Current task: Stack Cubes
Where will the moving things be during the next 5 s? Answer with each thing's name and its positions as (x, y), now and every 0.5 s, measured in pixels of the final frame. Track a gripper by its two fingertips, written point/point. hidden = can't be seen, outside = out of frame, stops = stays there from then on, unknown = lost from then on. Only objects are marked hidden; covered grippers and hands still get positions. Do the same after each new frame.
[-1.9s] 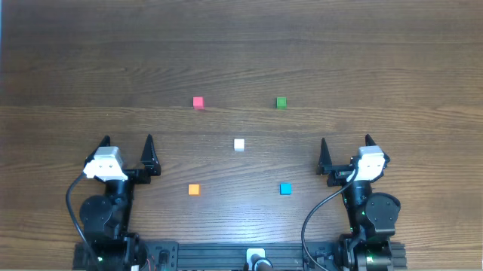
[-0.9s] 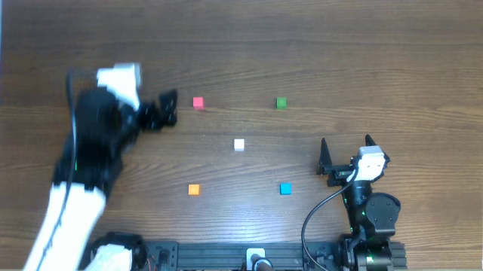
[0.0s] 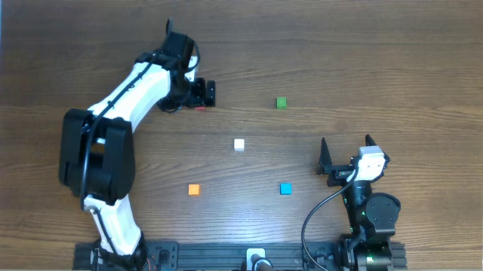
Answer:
robot's left gripper: (181, 103)/(213, 100) (187, 101)/(217, 101) (187, 102)/(209, 102) (192, 101)/(204, 101) (194, 106)/(202, 106) (228, 123)/(237, 123) (236, 142)/(244, 142) stops

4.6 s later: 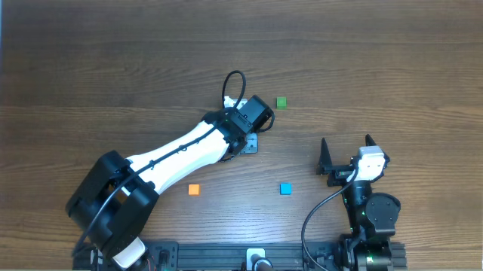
robot's left gripper: (235, 139)/(243, 139) (235, 139)/(243, 139) (235, 139)/(243, 138) (235, 139)/(243, 138) (232, 139)/(245, 139) (223, 136)/(254, 134) (190, 156)/(229, 154) (178, 184)/(211, 178) (178, 192)/(209, 187) (186, 191)/(206, 188) (191, 190)/(201, 189)

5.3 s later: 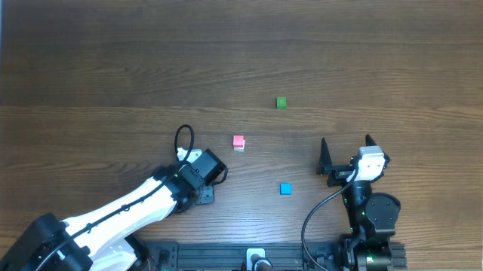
robot's left gripper: (194, 189)/(201, 188) (218, 142)/(226, 142) (237, 133)/(245, 133) (233, 136)/(241, 136) (234, 137)/(243, 137) (235, 139)/(243, 139) (229, 139)/(249, 139) (229, 123)/(264, 121) (158, 23)/(202, 20) (82, 108)/(130, 107) (107, 134)/(149, 136)

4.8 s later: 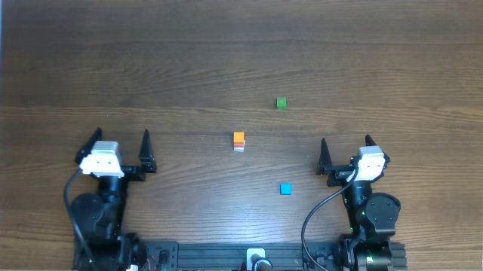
robot's left gripper: (101, 129)/(145, 131) (108, 135)/(150, 137) stops
robot's right gripper: (325, 140)/(365, 136) (325, 140)/(365, 136) (326, 140)/(366, 136) (334, 133)/(377, 132) (350, 121)/(404, 116) (317, 69)/(364, 58) (256, 91)/(290, 88) (267, 100)/(300, 100) (268, 103)/(295, 103) (270, 105)/(290, 103) (274, 106)/(287, 105)

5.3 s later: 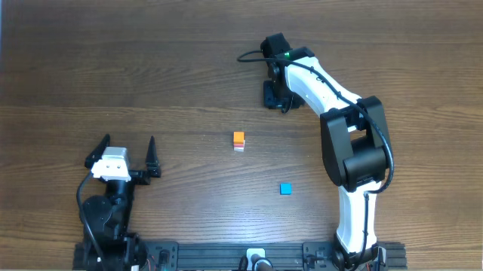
robot's right gripper: (276, 105)/(286, 105) (280, 105)/(281, 105) (268, 103)/(271, 102) (228, 127)/(232, 126) (232, 135)/(237, 134) (235, 134)/(239, 134) (236, 136)/(241, 136) (236, 136)/(241, 136) (229, 136)/(247, 136) (222, 139)/(259, 136) (255, 158)/(297, 153)

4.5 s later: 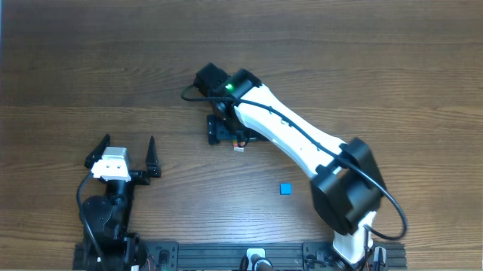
robot's right gripper: (222, 139)/(259, 136) (255, 158)/(297, 153) (264, 189)/(299, 187) (270, 189)/(298, 189) (275, 190)/(294, 189) (278, 190)/(291, 190) (281, 190)/(289, 190) (282, 190)/(287, 190) (279, 169)/(285, 169) (256, 127)/(262, 127) (237, 130)/(243, 129)

